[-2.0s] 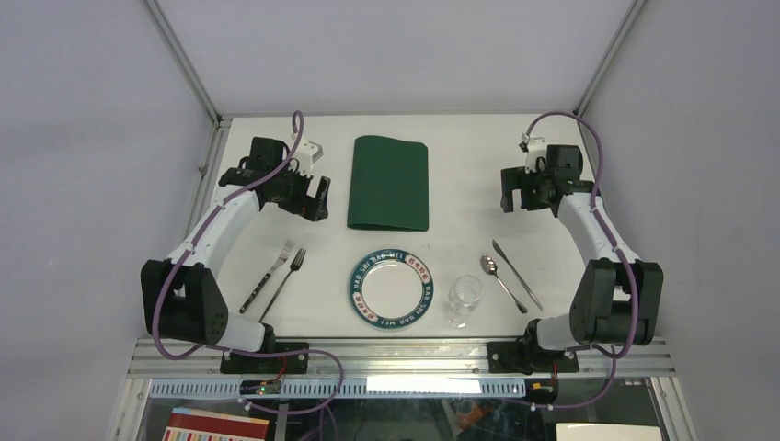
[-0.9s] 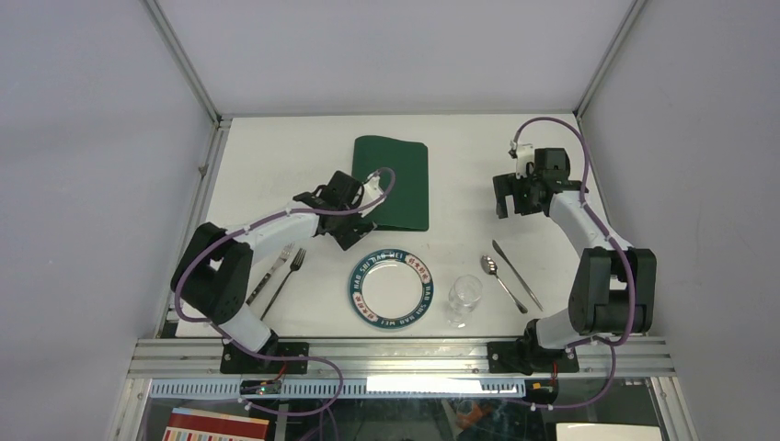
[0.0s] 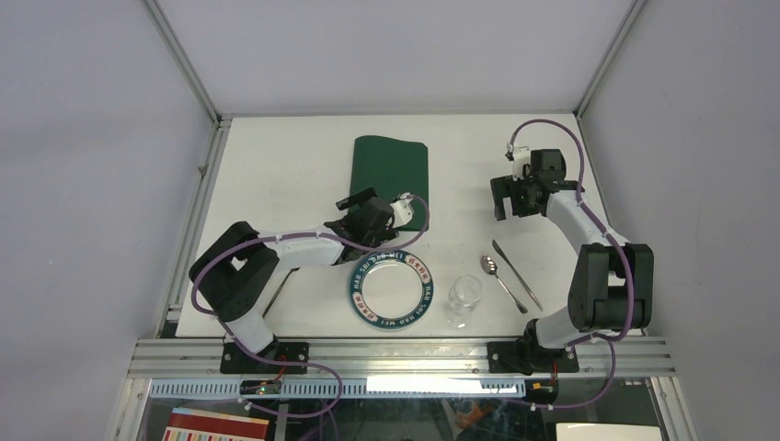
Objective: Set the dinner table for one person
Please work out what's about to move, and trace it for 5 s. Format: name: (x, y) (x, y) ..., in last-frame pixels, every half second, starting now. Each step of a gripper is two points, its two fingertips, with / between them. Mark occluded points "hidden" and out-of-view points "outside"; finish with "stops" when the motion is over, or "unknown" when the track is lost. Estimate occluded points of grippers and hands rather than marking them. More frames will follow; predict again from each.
dark green placemat: (389, 184) (388, 180) (382, 175) (364, 164) (356, 162) (338, 169) (344, 168) (344, 169) (344, 169) (347, 171) (350, 172)
robot's left gripper: (349, 201)/(365, 229) (354, 213)/(354, 214) (350, 199)/(351, 199) (322, 191)/(323, 191) (317, 200)/(318, 199) (315, 213)/(315, 212) (312, 222)/(322, 197) (272, 172)/(294, 159) (233, 179)/(268, 176) (218, 175)/(256, 175) (223, 174)/(261, 175)
robot's right gripper: (496, 214)/(528, 207) (495, 214)/(527, 207) (494, 216)/(526, 209) (493, 220)/(524, 212) (492, 226)/(522, 217) (488, 230)/(518, 220) (481, 233)/(510, 220) (480, 218)/(499, 209) (422, 174)/(422, 174) (397, 214)/(397, 214) (414, 212)/(414, 212)

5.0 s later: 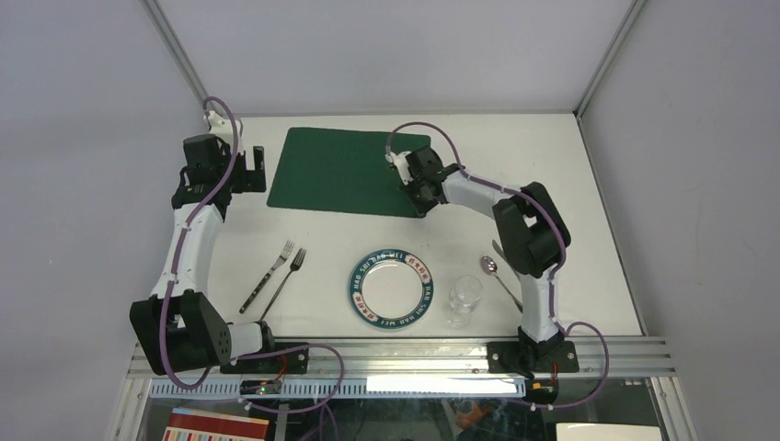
dark green placemat: (350, 172) (383, 177) (391, 182) stops
clear drinking glass: (463, 300) (463, 300) (463, 300) (463, 300) (463, 300) (463, 300) (463, 300) (463, 300) (464, 298) (469, 284) (472, 225)
robot's left gripper: (223, 175)/(261, 176) (230, 182)/(267, 184) (254, 190)/(288, 194) (264, 191)/(298, 196) (284, 182)/(316, 196) (290, 199)/(319, 218) (287, 204)/(316, 222) (288, 206)/(317, 224) (288, 207)/(317, 226) (288, 210)/(317, 228) (290, 215)/(318, 233)
robot's right gripper: (419, 210)/(419, 210) (465, 197)/(465, 197) (471, 213)/(471, 213) (473, 210)/(480, 207) (477, 209)/(504, 195) (485, 219)/(515, 195) (486, 272)/(506, 245) (479, 283)/(494, 257) (474, 282)/(486, 264) (479, 272)/(479, 272) (489, 200)/(489, 200)

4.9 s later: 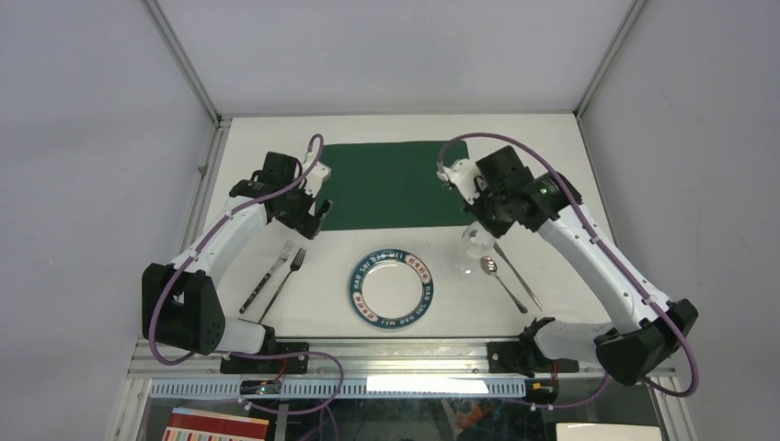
clear drinking glass: (473, 246) (471, 143) (491, 120) (496, 127) (492, 139) (491, 141) (490, 139) (488, 132) stops
robot's left gripper: (289, 214)/(318, 232) (291, 218)/(319, 236) (294, 224)/(322, 241) (297, 223)/(325, 240) (300, 224)/(327, 242) (301, 225)/(328, 243) (300, 233)/(327, 251) (297, 235)/(325, 253) (297, 235)/(325, 253) (297, 236)/(324, 255) (296, 230)/(324, 248)
robot's right gripper: (489, 225)/(489, 225) (487, 126)/(487, 126) (506, 110)/(506, 110) (515, 118)/(515, 118) (511, 132)/(511, 132) (507, 132)/(513, 131) (503, 127)/(510, 126) (499, 121)/(508, 120) (498, 114)/(509, 112) (500, 98)/(511, 96) (491, 125)/(510, 119)

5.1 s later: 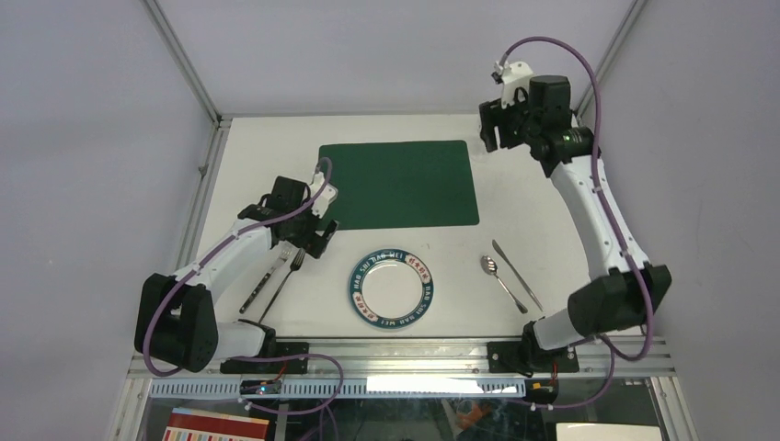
white plate with teal lettered rim: (391, 289) (391, 289) (391, 289) (391, 289) (391, 289) (391, 289) (392, 294) (392, 294) (391, 290) (394, 278) (397, 259)
white plate with watermelon pattern: hidden hidden hidden hidden hidden hidden hidden (389, 297) (388, 295) (391, 284) (394, 265)
robot's left gripper: (297, 230)/(324, 249) (330, 225)/(349, 244) (345, 256)/(356, 271) (345, 266)/(355, 279) (348, 272)/(358, 283) (354, 277)/(363, 286) (354, 283)/(358, 287) (353, 283)/(357, 286) (355, 278)/(359, 282) (356, 267)/(361, 272) (359, 248)/(364, 254)
robot's right gripper: (482, 136)/(508, 125) (457, 232)/(472, 223) (437, 269)/(447, 260) (429, 281)/(439, 274) (421, 281)/(432, 275) (415, 282)/(426, 278) (421, 283)/(424, 282) (422, 283)/(423, 283) (422, 279)/(423, 279) (423, 265)/(424, 265) (425, 241)/(426, 240)

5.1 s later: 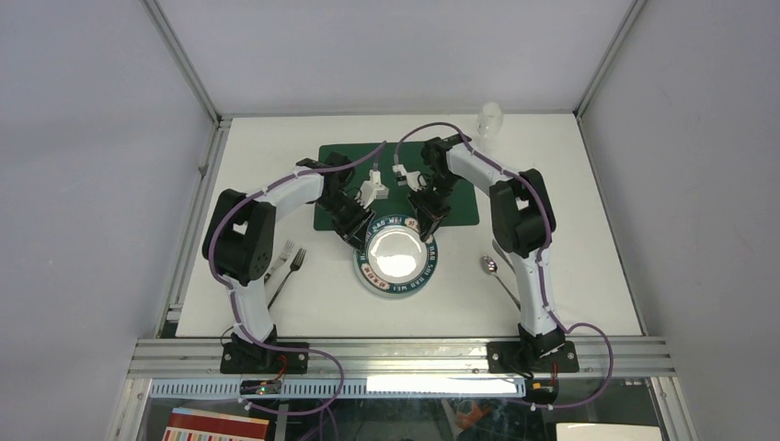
robot's left gripper: (360, 246)/(364, 251) (361, 250)/(365, 254) (359, 245)/(365, 249) (353, 230)/(359, 236) (354, 233)/(360, 239) (358, 235)/(364, 241) (363, 245)/(369, 251) (364, 248)/(369, 253) (366, 246)/(371, 250) stops
robot's right gripper: (425, 239)/(426, 238) (425, 244)/(427, 243) (423, 242)/(428, 241) (423, 237)/(429, 235) (424, 233)/(434, 228) (435, 229)/(445, 223) (436, 245)/(446, 240) stops

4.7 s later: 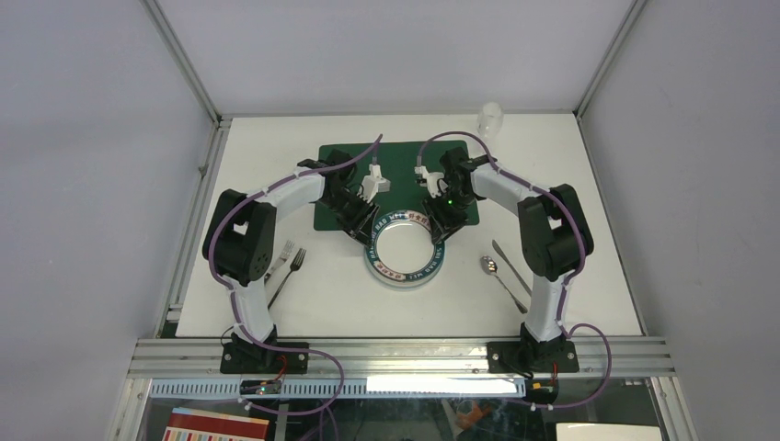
robot's left gripper: (366, 241)/(372, 246) (367, 241)/(372, 245) (368, 240)/(373, 244) (370, 239)/(371, 240) (371, 228)/(372, 229) (371, 223)/(372, 224) (370, 229)/(370, 229) (370, 229)/(371, 230) (370, 229)/(371, 229) (369, 229)/(370, 230) (351, 205)/(372, 224)
robot's right gripper: (433, 243)/(441, 239) (434, 239)/(434, 239) (432, 240)/(432, 240) (433, 241)/(433, 240) (434, 234)/(434, 234) (430, 226)/(432, 224) (426, 233)/(430, 231) (425, 232)/(429, 230) (420, 236)/(425, 234) (418, 239)/(419, 239) (424, 233)/(424, 233)

